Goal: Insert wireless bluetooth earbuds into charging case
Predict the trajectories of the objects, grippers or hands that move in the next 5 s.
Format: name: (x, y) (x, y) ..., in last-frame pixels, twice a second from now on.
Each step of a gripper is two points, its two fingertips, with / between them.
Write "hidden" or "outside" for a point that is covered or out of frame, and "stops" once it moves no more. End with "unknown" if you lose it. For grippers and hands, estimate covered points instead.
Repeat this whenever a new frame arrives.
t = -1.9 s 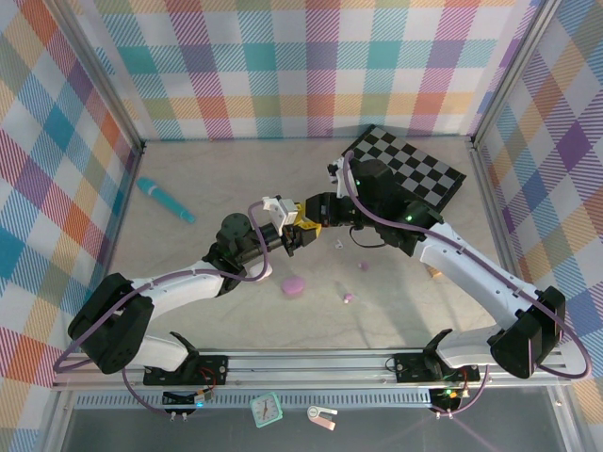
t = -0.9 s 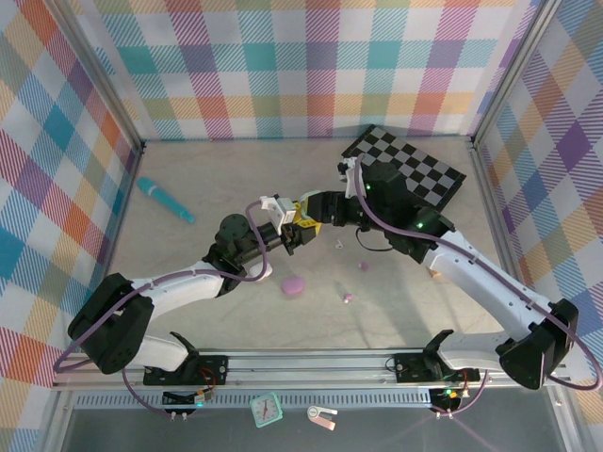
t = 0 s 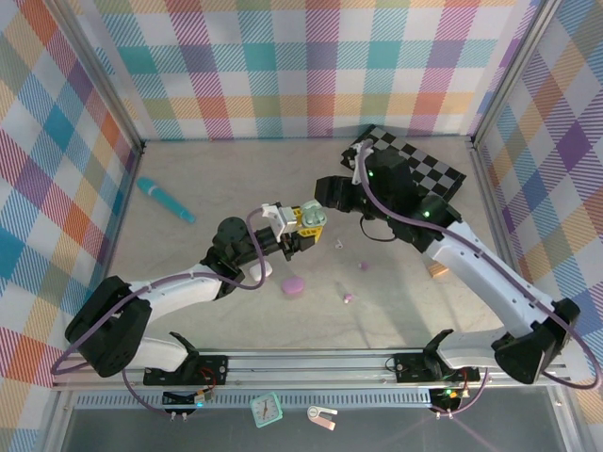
mint green earbud charging case: (313, 214) (311, 216) (309, 214) (307, 213) (320, 212) (340, 208) hidden (351, 214) stops
robot's left gripper: (316, 214)/(322, 226) (314, 212)/(320, 223) (313, 209)/(319, 220) (312, 206)/(318, 218) (306, 205)/(321, 234) (290, 225)/(310, 255) (284, 241)/(303, 269) (283, 250)/(296, 281) (285, 269)/(292, 294) (289, 274)/(294, 296) (289, 280)/(291, 293)
robot's right gripper: (321, 181)/(339, 182) (323, 196)/(343, 195) (317, 201)/(326, 208) (309, 200)/(310, 206) (322, 198)/(324, 202) (340, 197)/(345, 201) (345, 205)/(351, 209) (359, 193)/(377, 202) (369, 196)/(388, 204) (370, 202)/(390, 211) (372, 203)/(392, 211)

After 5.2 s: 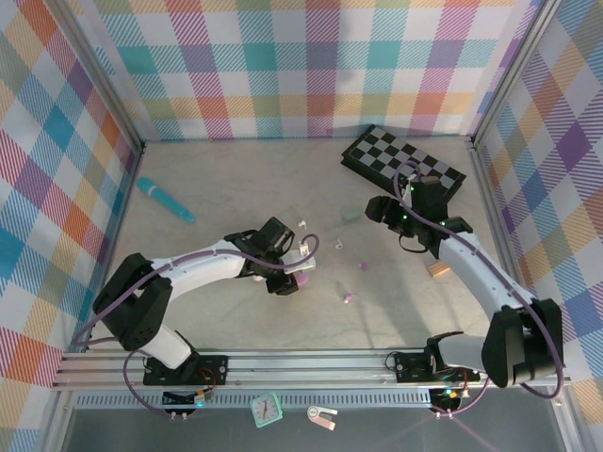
pink earbud charging case: (298, 279) (310, 262) (318, 253) (322, 253) (323, 246) (322, 234) (320, 224) (321, 223) (321, 224) stops
robot's left gripper: (293, 273)/(296, 287) (308, 253)/(311, 267) (316, 247)/(318, 261) (320, 248)/(322, 263) (322, 244)/(325, 260) (316, 229)/(327, 256) (319, 213)/(329, 239) (323, 215)/(329, 234) (325, 216)/(331, 235) (327, 218)/(331, 232) (326, 221)/(330, 234)
robot's right gripper: (373, 205)/(393, 214) (356, 232)/(369, 240) (335, 244)/(345, 249) (326, 242)/(332, 245) (327, 242)/(331, 244) (327, 229)/(328, 231) (329, 213)/(328, 217) (330, 213)/(329, 217) (330, 213)/(329, 217) (330, 212)/(328, 217) (336, 207)/(338, 219)

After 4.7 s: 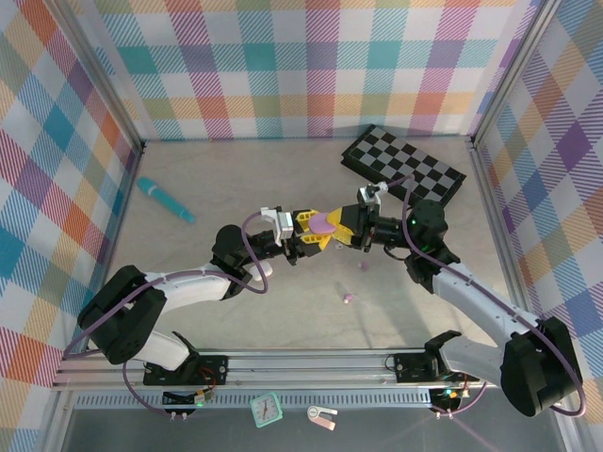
pink earbud charging case: (321, 224) (322, 231) (322, 238) (321, 239) (320, 238) (317, 237) (311, 238) (306, 238) (302, 239) stops
robot's left gripper: (327, 219)/(331, 232) (325, 224)/(329, 237) (325, 236)/(328, 247) (325, 238)/(327, 250) (323, 239)/(326, 251) (324, 241)/(326, 252) (313, 242)/(315, 253) (309, 243)/(312, 254) (306, 241)/(310, 253) (302, 241)/(305, 252) (300, 241)/(304, 253)
robot's right gripper: (331, 211)/(329, 218) (341, 206)/(352, 209) (337, 241)/(354, 211) (326, 240)/(342, 211) (327, 228)/(347, 200) (329, 222)/(351, 194) (360, 225)/(385, 216) (362, 257)/(379, 267) (347, 288)/(364, 296) (348, 293)/(359, 298) (337, 284)/(348, 288)

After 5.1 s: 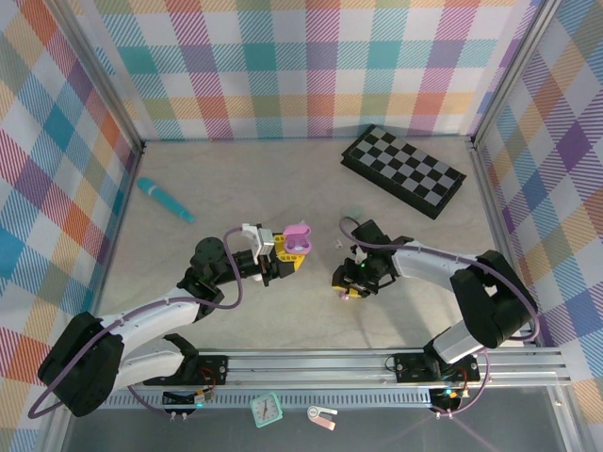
pink earbud charging case: (297, 239) (279, 225) (256, 209) (247, 203) (246, 202) (246, 202) (246, 202) (246, 202) (246, 202) (246, 202) (254, 206)
robot's left gripper: (299, 241)/(303, 253) (286, 232)/(291, 242) (256, 211)/(264, 218) (248, 206)/(257, 213) stops
robot's right gripper: (337, 284)/(348, 288) (337, 280)/(351, 282) (337, 288)/(351, 283) (336, 290)/(347, 282) (339, 290)/(347, 284) (343, 289)/(349, 284) (346, 289)/(352, 284) (347, 287)/(352, 283) (347, 286)/(353, 281) (348, 285)/(352, 281) (359, 266)/(364, 264)

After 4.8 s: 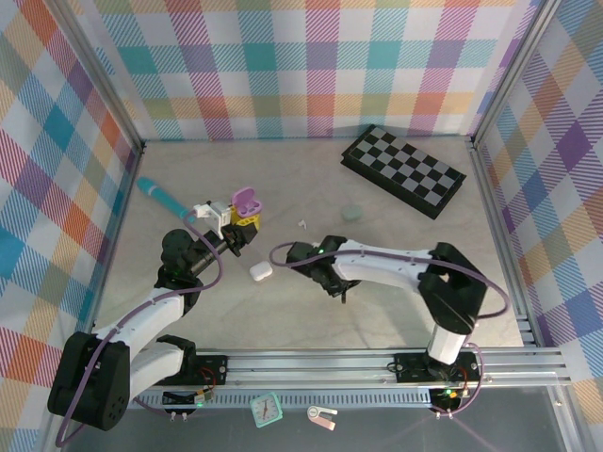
pink earbud charging case: (246, 202) (267, 212) (287, 220) (307, 228) (327, 235) (338, 240) (341, 242) (345, 244) (346, 245) (347, 244) (341, 240)
pink earbud: hidden hidden hidden hidden (362, 262) (358, 259) (353, 255) (347, 250) hidden hidden hidden
robot's left gripper: (249, 206)/(257, 213) (261, 212)/(269, 219) (299, 226)/(305, 235) (315, 234)/(321, 244) (330, 239)/(335, 249) (344, 242)/(348, 253) (347, 246)/(351, 257) (347, 247)/(352, 258) (348, 247)/(352, 257) (348, 247)/(353, 258) (344, 242)/(348, 253)
robot's right gripper: (349, 273)/(353, 270) (376, 264)/(381, 264) (375, 259)/(379, 261) (376, 257)/(380, 259) (370, 256)/(374, 259) (356, 245)/(361, 247) (348, 239)/(352, 240) (346, 236)/(350, 238) (345, 239)/(349, 241) (342, 239)/(351, 242) (356, 235)/(371, 240)

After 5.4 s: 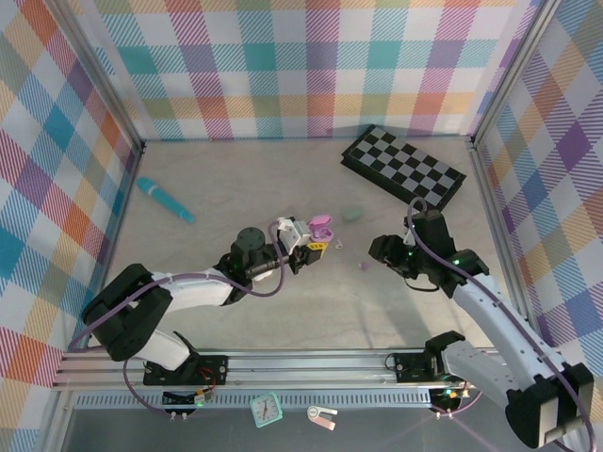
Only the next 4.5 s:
pink earbud charging case: (320, 229) (313, 231) (313, 231) (312, 232) (307, 230) (284, 218) (264, 206) stops
pink earbud: (317, 235) (309, 237) (309, 238) (308, 239) (303, 237) (281, 224) (261, 214) stops
robot's left gripper: (320, 231)/(326, 241) (313, 232)/(319, 242) (313, 232)/(319, 243) (313, 234)/(319, 244) (311, 234)/(317, 244) (280, 220)/(288, 228) (264, 211)/(273, 218) stops
robot's right gripper: (375, 246)/(389, 254) (364, 252)/(376, 263) (357, 255)/(369, 267) (357, 252)/(369, 263) (354, 241)/(366, 250) (355, 248)/(371, 248) (357, 256)/(370, 251) stops

